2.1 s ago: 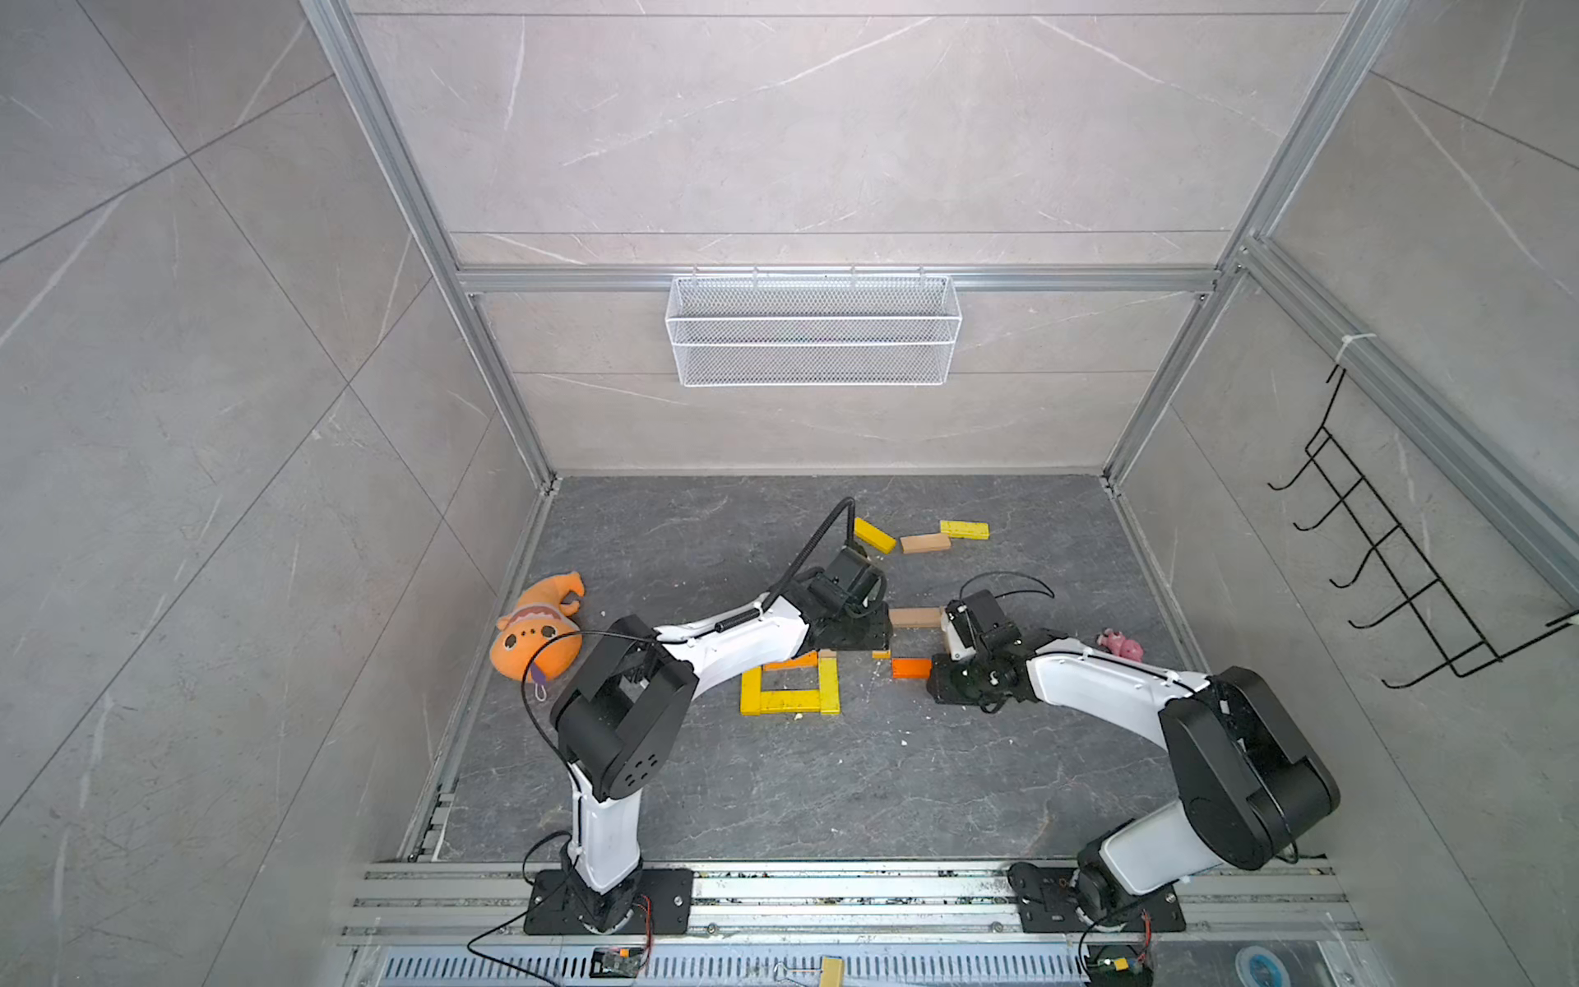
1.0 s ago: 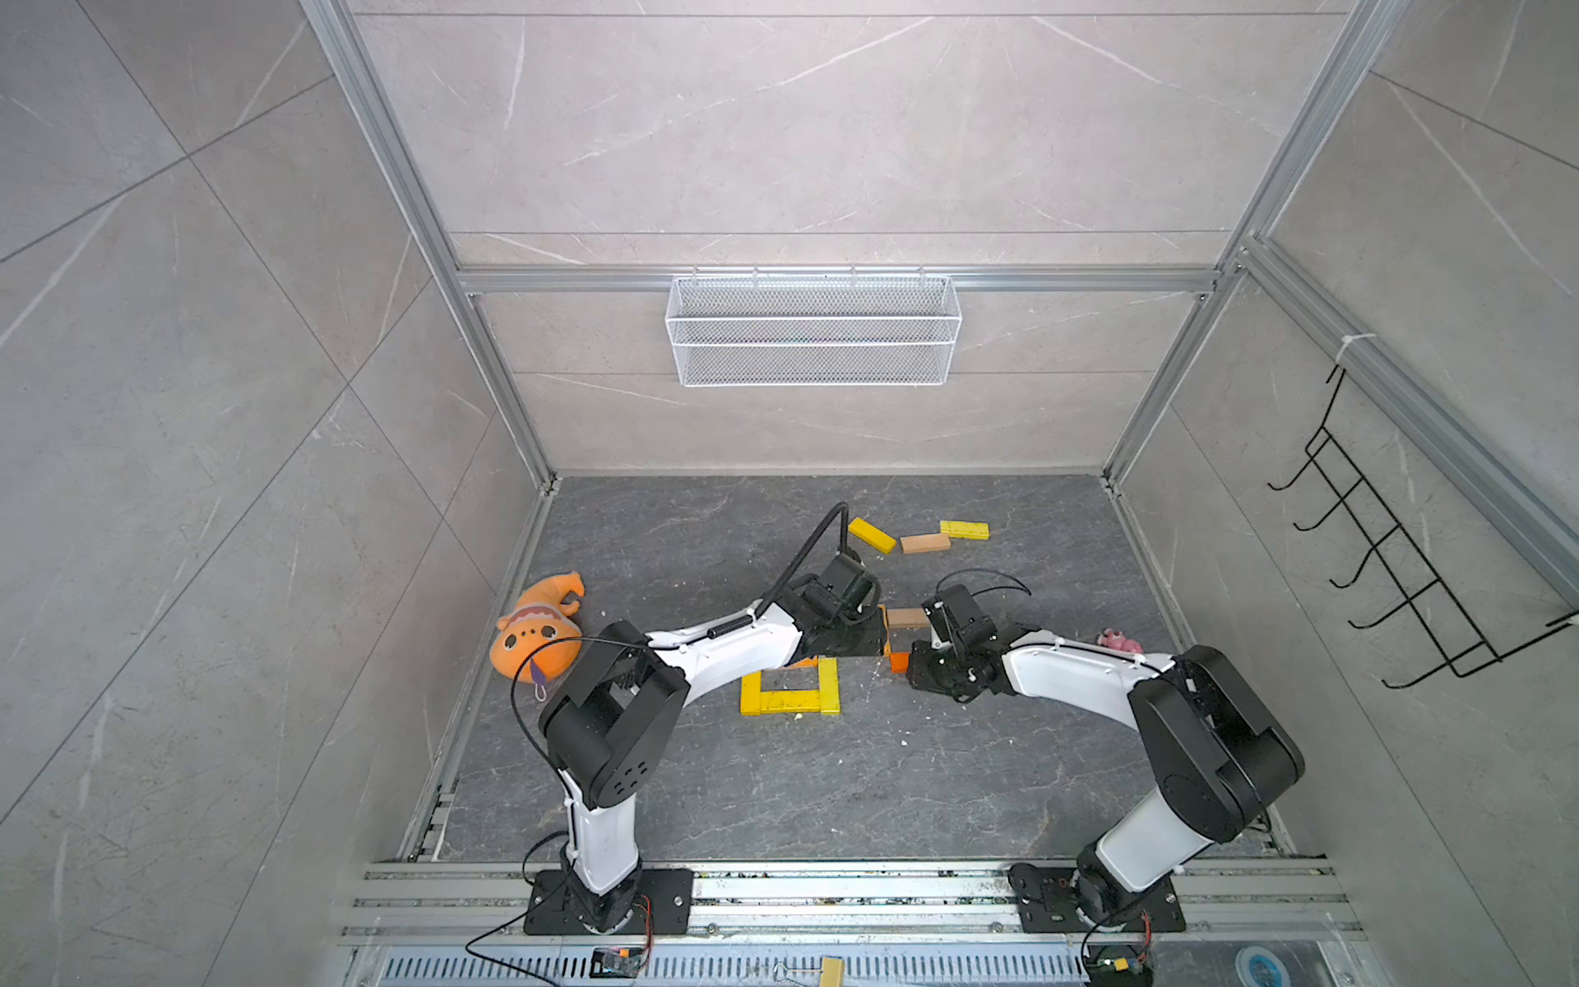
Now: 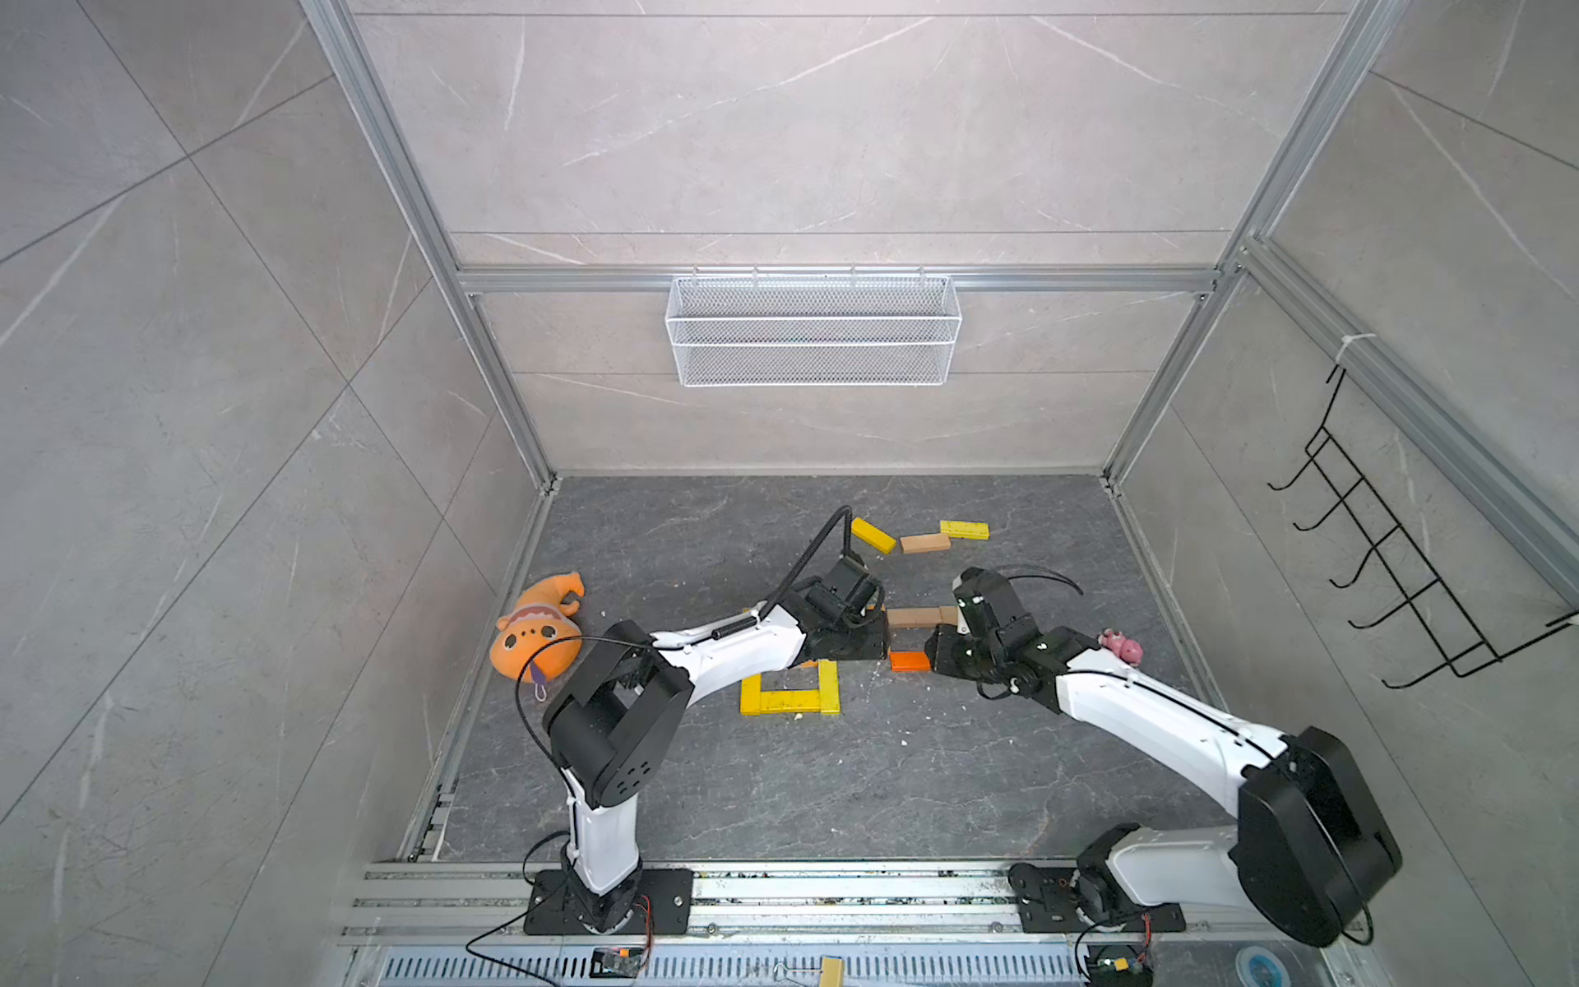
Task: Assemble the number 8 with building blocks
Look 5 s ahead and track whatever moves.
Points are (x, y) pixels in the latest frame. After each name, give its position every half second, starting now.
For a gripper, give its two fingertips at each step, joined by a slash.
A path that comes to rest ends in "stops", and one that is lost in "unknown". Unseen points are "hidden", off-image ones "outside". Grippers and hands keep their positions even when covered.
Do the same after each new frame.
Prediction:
robot's left gripper: (863, 642)/(891, 641) (877, 663)/(910, 661) (874, 668)/(908, 665) (883, 667)/(917, 662) (892, 666)/(925, 661) (894, 665)/(927, 660) (895, 664)/(928, 659) (884, 640)/(920, 638) (869, 585)/(909, 584) (873, 594)/(912, 595) (881, 597)/(919, 598)
robot's right gripper: (925, 648)/(944, 651) (946, 658)/(968, 662) (951, 681)/(976, 685) stops

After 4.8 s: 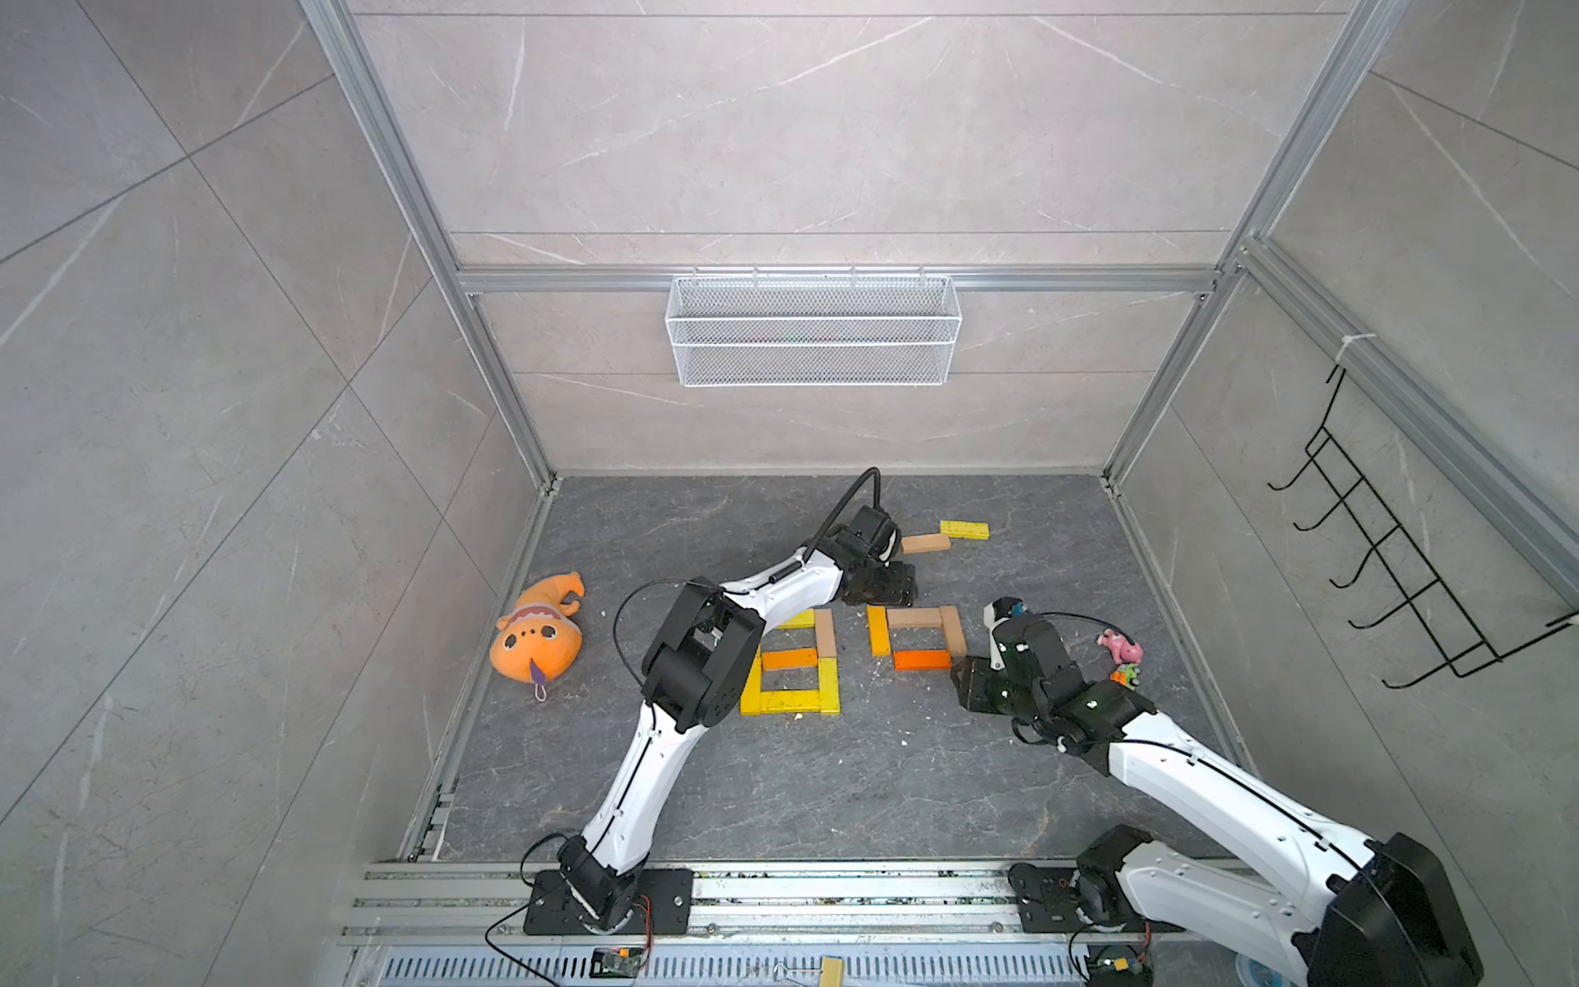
robot's left gripper: (880, 594)/(918, 594) (881, 601)/(919, 601) (884, 604)/(922, 604) (873, 593)/(912, 594) (825, 591)/(880, 591) (791, 628)/(847, 624) stops
robot's right gripper: (951, 673)/(976, 676) (952, 673)/(976, 676) (952, 673)/(977, 676) (959, 665)/(986, 668) (919, 597)/(950, 596) (873, 532)/(905, 523) (848, 513)/(875, 504) (855, 536)/(880, 527) (862, 538)/(885, 530) (869, 545)/(887, 539) (872, 547)/(886, 543)

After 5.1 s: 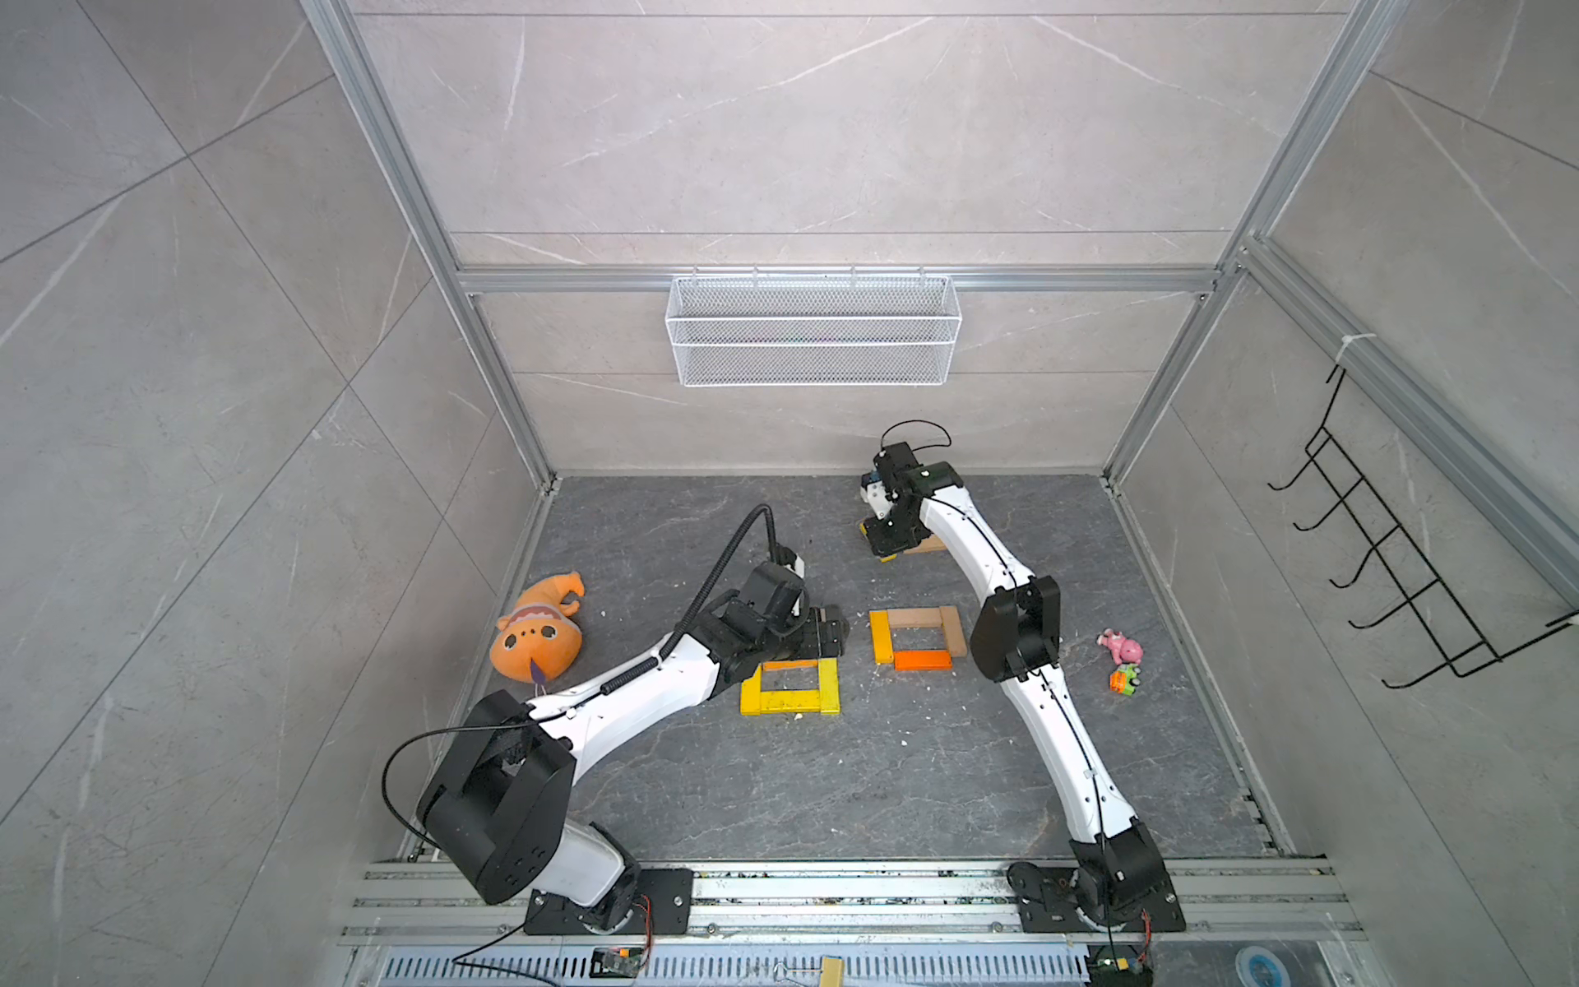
yellow block: (876, 538) (886, 530) (897, 575) (901, 656) hidden hidden hidden hidden hidden hidden hidden
robot's left gripper: (791, 632)/(847, 627) (796, 629)/(851, 624) (795, 633)/(850, 629) (796, 656)/(847, 673) (785, 684)/(832, 705) stops
robot's right gripper: (875, 550)/(889, 545) (887, 535)/(902, 530) (899, 591)/(916, 586) (896, 688)/(915, 685) (878, 725)/(897, 724) (871, 719)/(891, 719) (877, 710)/(896, 710) stops

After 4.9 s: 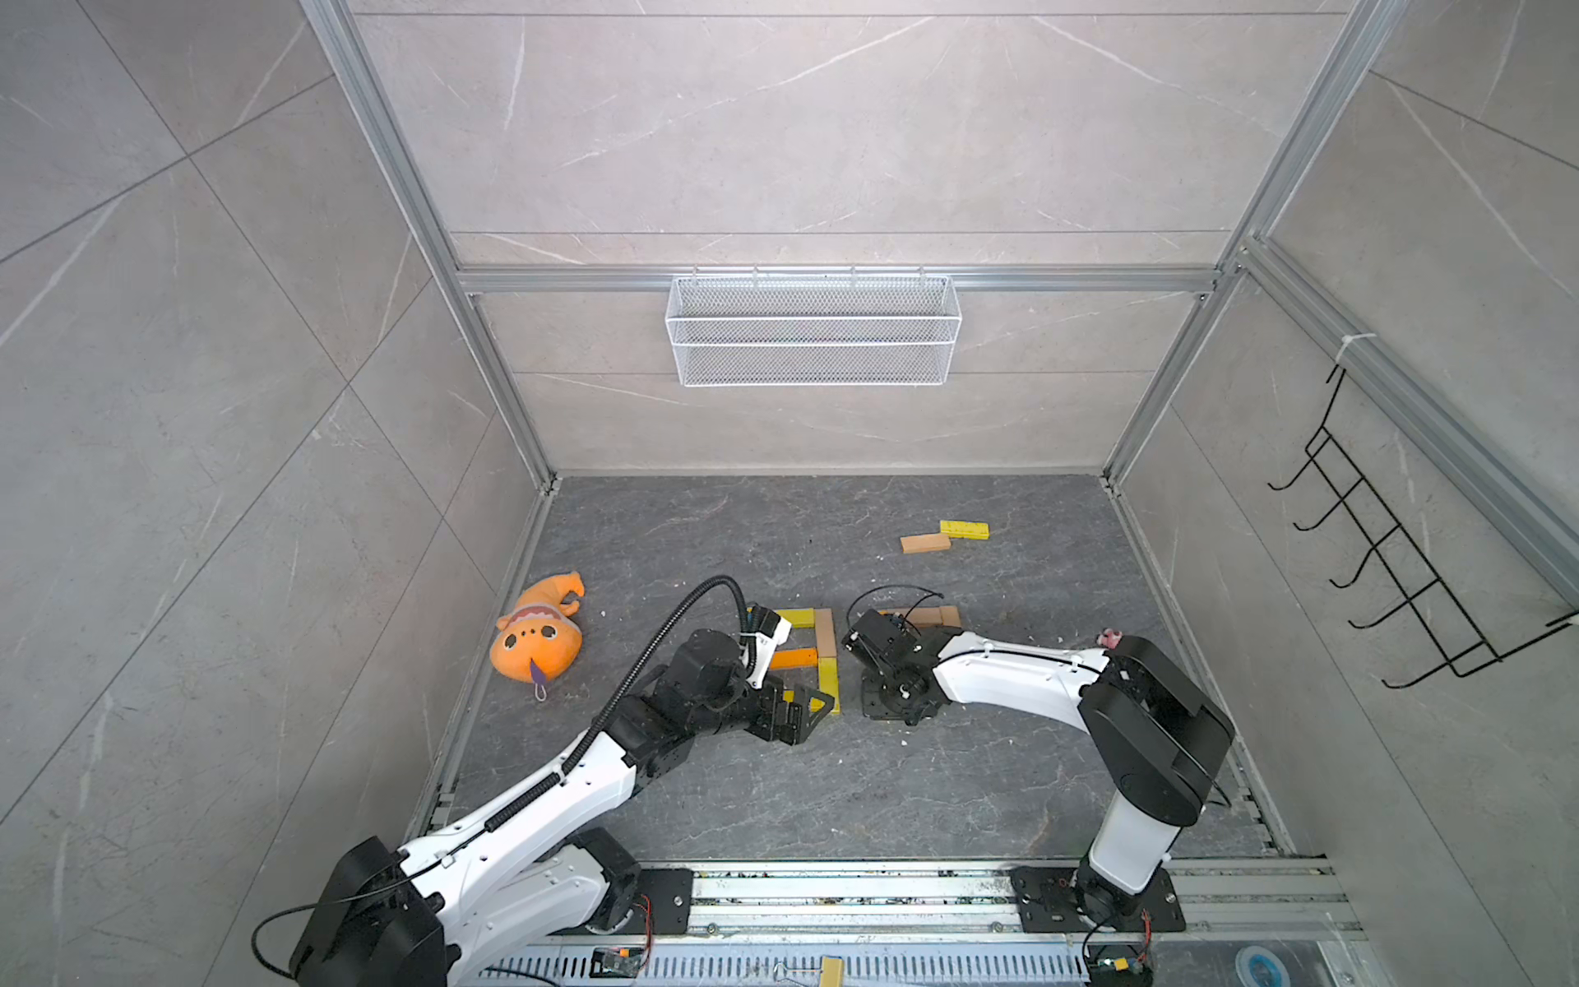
robot's left gripper: (782, 684)/(831, 702) (782, 684)/(831, 702) (782, 683)/(831, 702) (782, 683)/(831, 701) (784, 683)/(832, 698) (795, 676)/(844, 689) (801, 669)/(851, 682) stops
robot's right gripper: (877, 704)/(896, 705) (878, 704)/(896, 704) (880, 704)/(898, 704) (878, 704)/(908, 704) (884, 659)/(917, 657) (930, 607)/(958, 607) (909, 539)/(943, 546) stops

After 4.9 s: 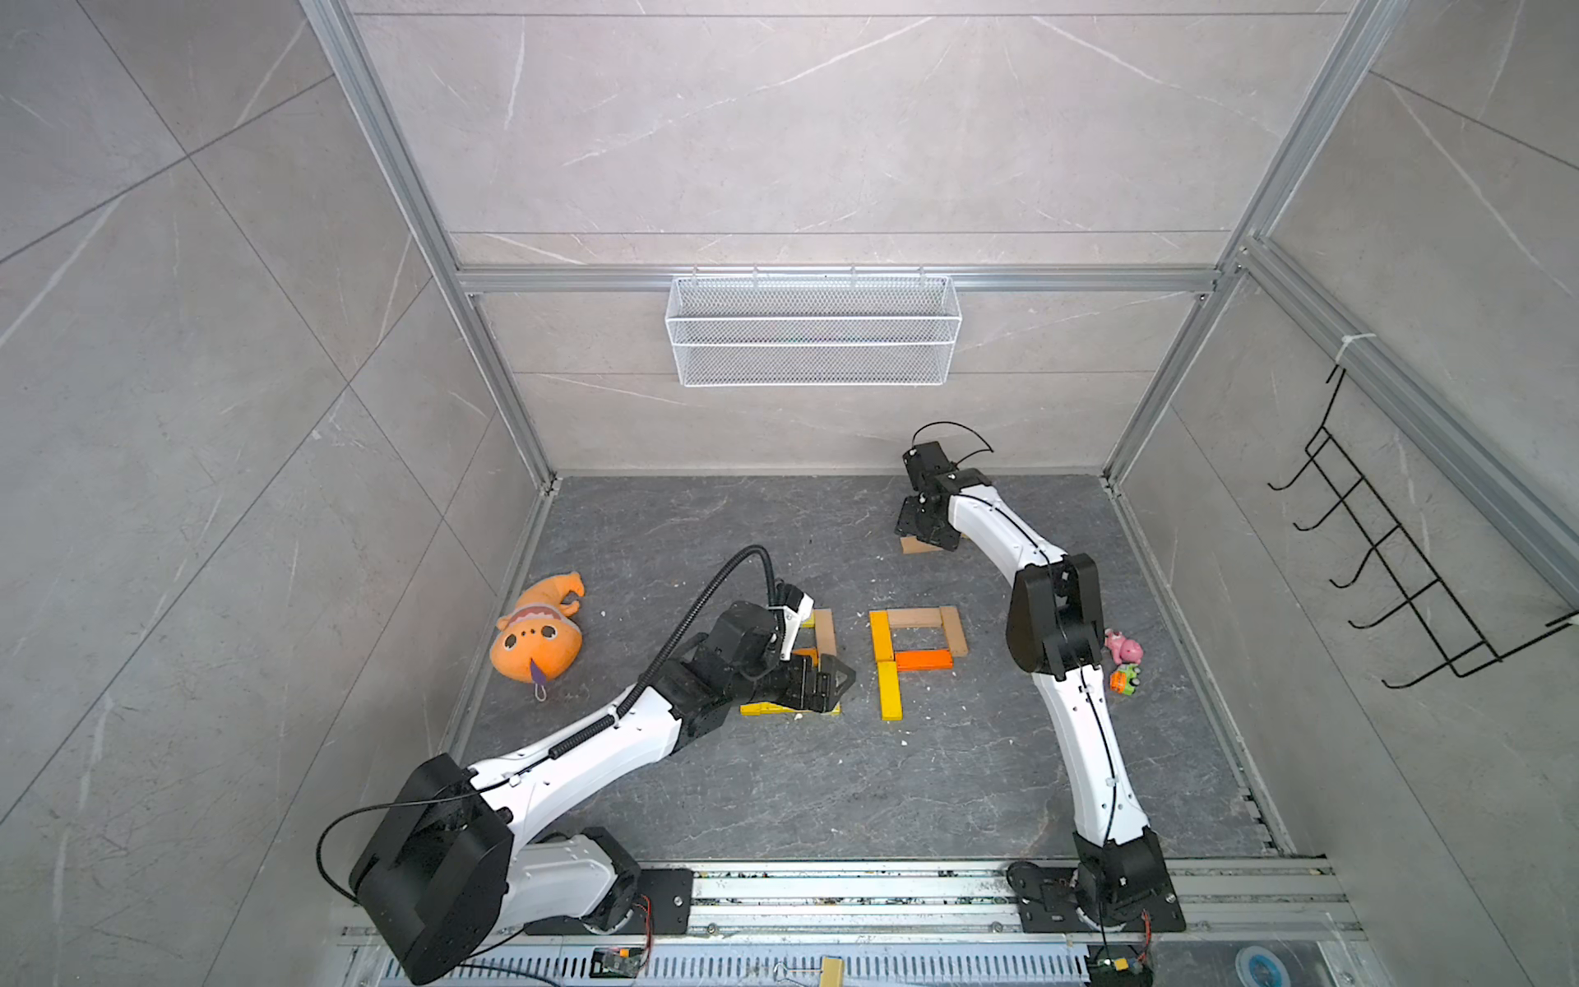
plain wooden block: (925, 543) (925, 543) (925, 543) (925, 544) (927, 551) (943, 563) (953, 555) (972, 616) (984, 669) (983, 682) (980, 694)
robot's right gripper: (908, 529)/(941, 539) (919, 538)/(951, 546) (920, 539)/(961, 551) (913, 532)/(955, 547) (912, 540)/(949, 551) (938, 559)/(955, 563) (940, 546)/(956, 548) (965, 603)/(982, 604) (969, 661)/(987, 661) (971, 685)/(990, 684) (965, 693)/(986, 692)

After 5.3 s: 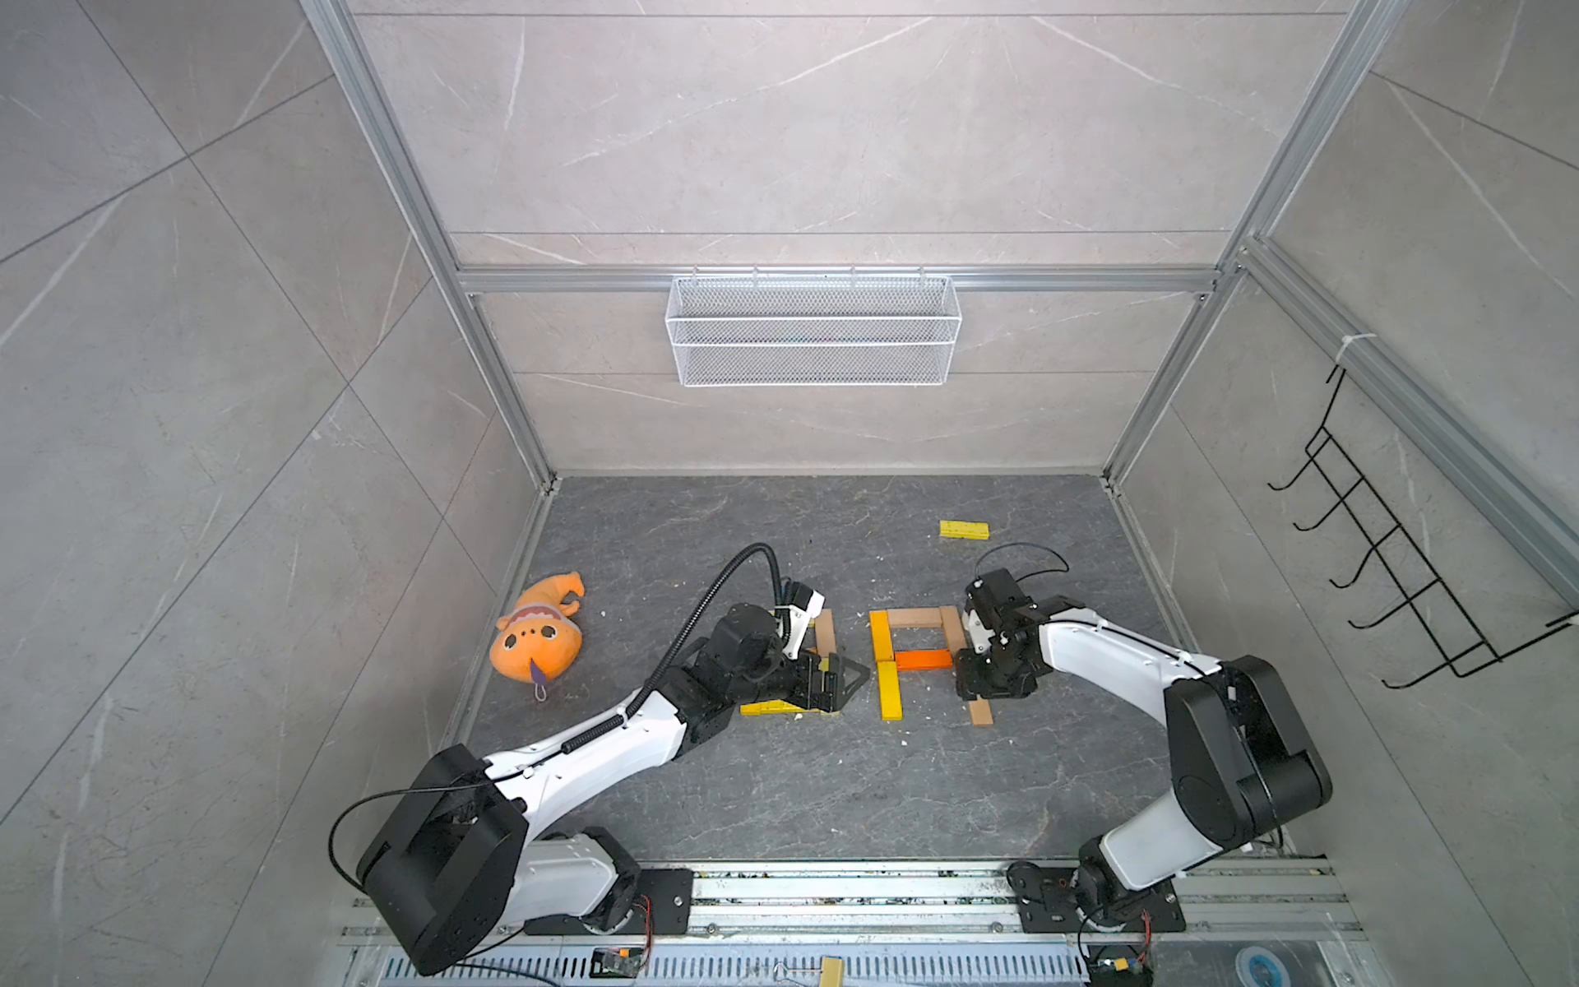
robot's right gripper: (959, 692)/(990, 690) (959, 700)/(989, 699) (970, 706)/(990, 705) (964, 700)/(982, 698) (962, 697)/(981, 695) (961, 695)/(980, 693) (960, 694)/(979, 692) (958, 690)/(977, 688) (956, 690)/(979, 687) (954, 682)/(986, 679) (957, 609)/(995, 613)

